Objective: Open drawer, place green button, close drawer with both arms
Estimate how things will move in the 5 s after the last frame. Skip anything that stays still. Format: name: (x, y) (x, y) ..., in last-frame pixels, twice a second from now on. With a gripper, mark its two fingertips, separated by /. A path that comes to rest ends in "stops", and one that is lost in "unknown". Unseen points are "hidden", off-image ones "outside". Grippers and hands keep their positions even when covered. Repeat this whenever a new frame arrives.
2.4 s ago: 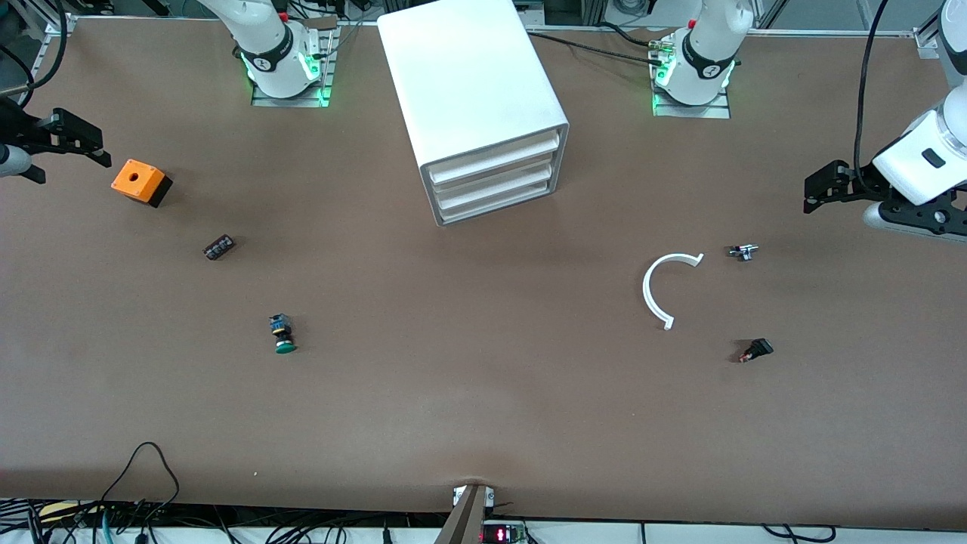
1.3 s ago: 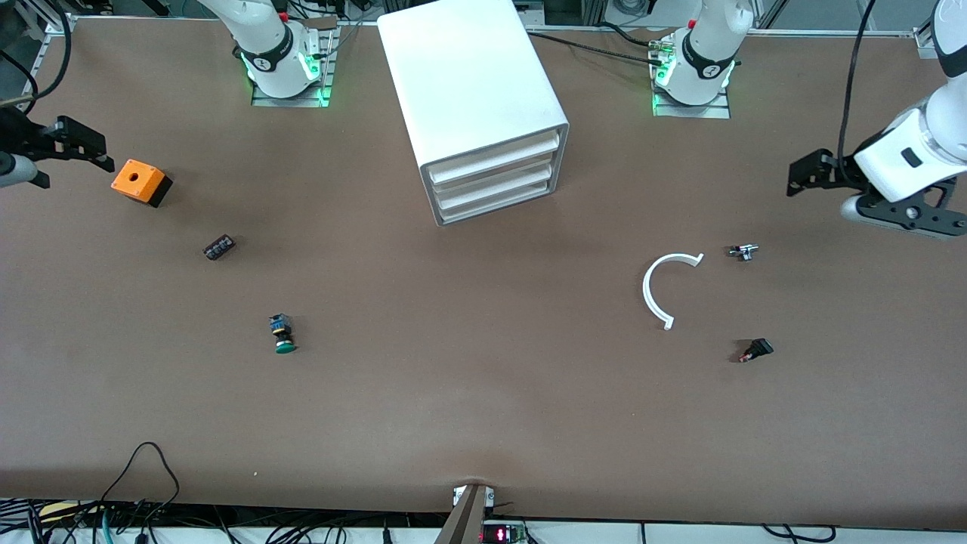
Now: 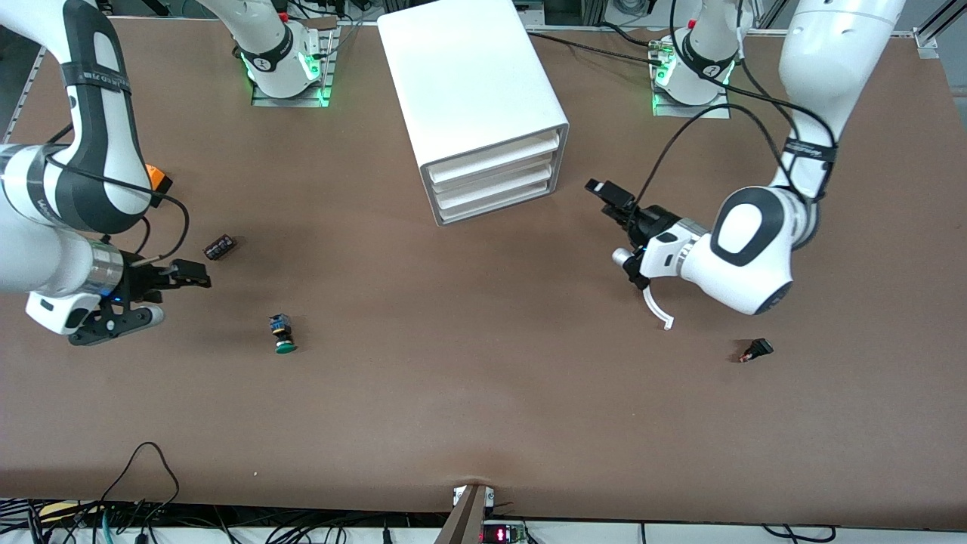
white drawer: (488, 171) (488, 171) (488, 171) (488, 171) (488, 171) (488, 171) (492, 186) (496, 200) (500, 213) stops
robot's left gripper: (588, 184)/(602, 206) (553, 193)/(563, 215) (536, 190)/(544, 213) (519, 174)/(523, 191) (517, 178)/(519, 183) (518, 181)/(519, 184) (524, 211)/(525, 214) (530, 232)/(531, 235) (532, 238)/(534, 245) (552, 247)/(566, 269) (612, 248)/(640, 272)
robot's right gripper: (160, 297)/(205, 283) (198, 309)/(240, 293) (222, 321)/(264, 304) (234, 327)/(274, 311) (243, 326)/(282, 311) (247, 324)/(284, 308) (251, 329)/(288, 314) (254, 329)/(290, 314) (266, 327)/(289, 317) (273, 325)/(286, 319) (270, 334)/(283, 326)

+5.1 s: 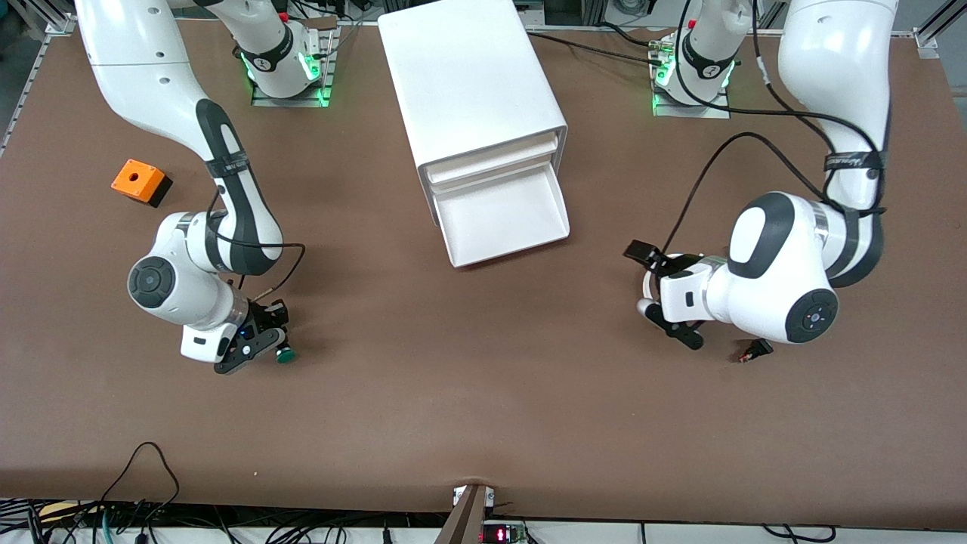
green push button: (281, 342) (280, 343) (308, 336) (351, 316) hidden hidden hidden hidden hidden hidden hidden
robot's left gripper: (626, 251)/(659, 276) (703, 251)/(753, 273) (785, 246)/(845, 261) (795, 221)/(855, 224) (792, 211)/(851, 211) stops
robot's right gripper: (268, 337)/(280, 329) (258, 339)/(271, 329) (287, 338)/(299, 324) (344, 308)/(353, 291) (423, 268)/(425, 251) (460, 258)/(457, 242) (481, 243)/(477, 228) (488, 242)/(484, 228) (488, 254)/(484, 240) (496, 251)/(494, 238) (496, 246)/(493, 233)

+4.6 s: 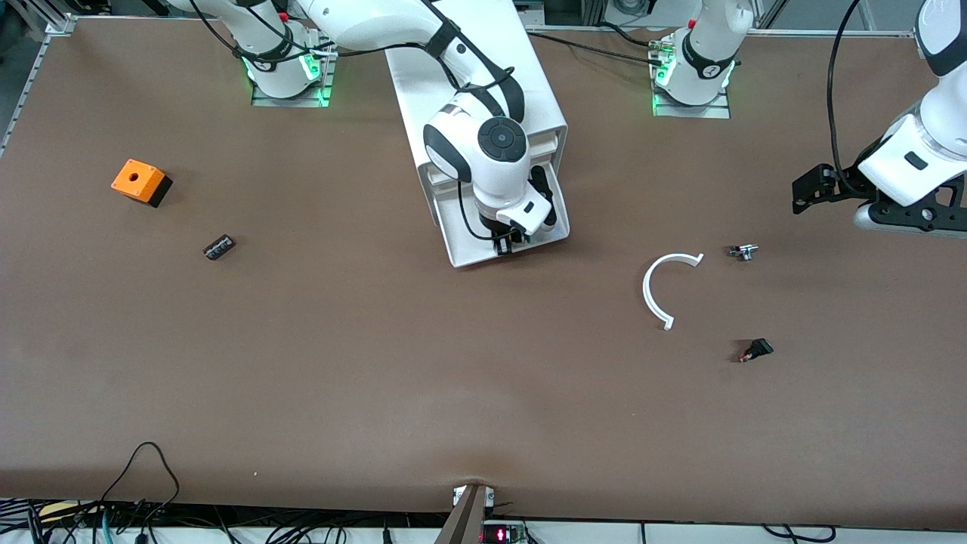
robot's left gripper: (796, 209)/(857, 214) (796, 209)/(857, 214) (796, 209)/(857, 214) (796, 209)/(857, 214) (780, 209)/(840, 212) (674, 233)/(725, 228) (598, 266)/(644, 261) (520, 270)/(563, 268) (509, 273)/(550, 271) (492, 257)/(532, 253) (492, 252)/(532, 249)
robot's right gripper: (497, 249)/(495, 236) (496, 246)/(493, 233) (496, 248)/(492, 226) (504, 250)/(497, 211) (475, 270)/(479, 227) (445, 263)/(464, 218) (361, 278)/(408, 239) (265, 285)/(323, 262) (100, 270)/(166, 262) (32, 232)/(99, 228) (17, 213)/(86, 204)

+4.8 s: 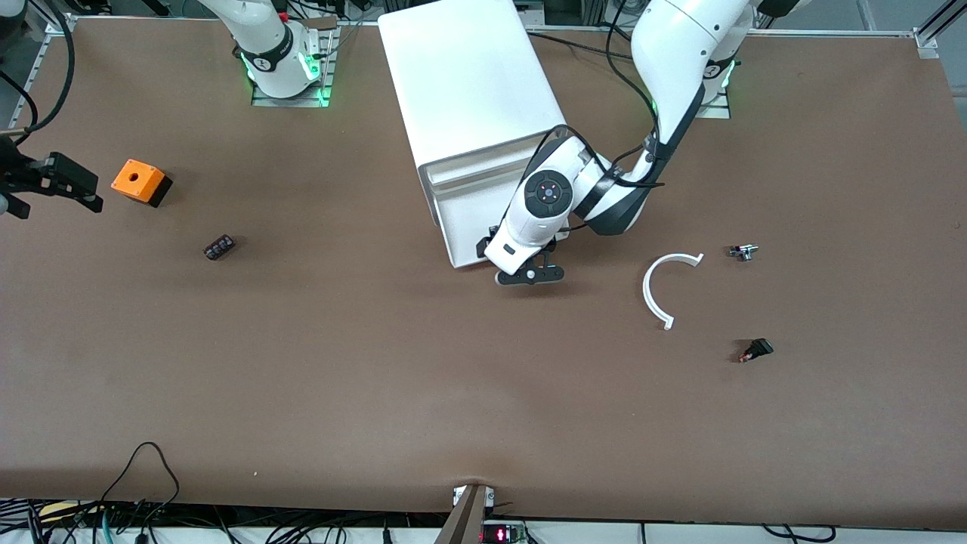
green push button: (508, 231) (506, 220) (501, 201) (494, 186) stops
white drawer: (500, 213) (498, 203) (494, 186) (488, 171) stops
robot's left gripper: (491, 256)/(531, 252) (492, 243)/(531, 238) (487, 224)/(525, 219) (485, 205)/(523, 198) (482, 206)/(521, 199) (537, 251)/(580, 243) (636, 286)/(685, 290) (727, 274)/(787, 281) (799, 204)/(861, 205) stops
robot's right gripper: (30, 213)/(97, 207) (14, 217)/(83, 206) (25, 223)/(92, 209) (27, 202)/(92, 185) (21, 204)/(86, 189) (32, 198)/(95, 182) (41, 199)/(104, 183) stops

